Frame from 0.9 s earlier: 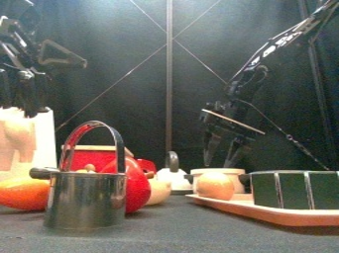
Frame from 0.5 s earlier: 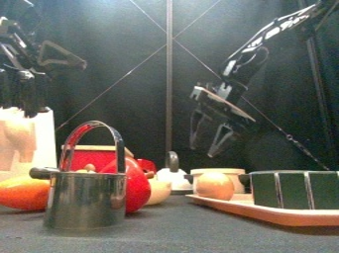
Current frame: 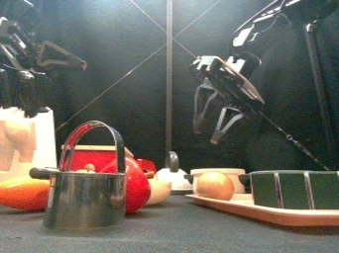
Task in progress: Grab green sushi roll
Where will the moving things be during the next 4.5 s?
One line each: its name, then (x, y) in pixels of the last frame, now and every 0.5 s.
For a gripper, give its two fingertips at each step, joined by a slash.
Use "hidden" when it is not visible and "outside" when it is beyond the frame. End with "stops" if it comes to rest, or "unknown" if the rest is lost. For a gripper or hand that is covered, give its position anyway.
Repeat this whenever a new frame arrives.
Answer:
green sushi roll: (299, 190) (299, 190) (299, 190) (299, 190) (299, 190) (301, 190) (301, 190) (301, 190) (300, 190) (296, 163)
right gripper: (197, 133)/(215, 143) (233, 137)/(252, 144) (285, 142)/(289, 145) (275, 160)/(278, 163) (281, 173)/(286, 180) (269, 160)/(272, 164) (291, 169)/(303, 175) (305, 183)/(322, 193) (309, 198)/(320, 207) (297, 165)/(304, 170)

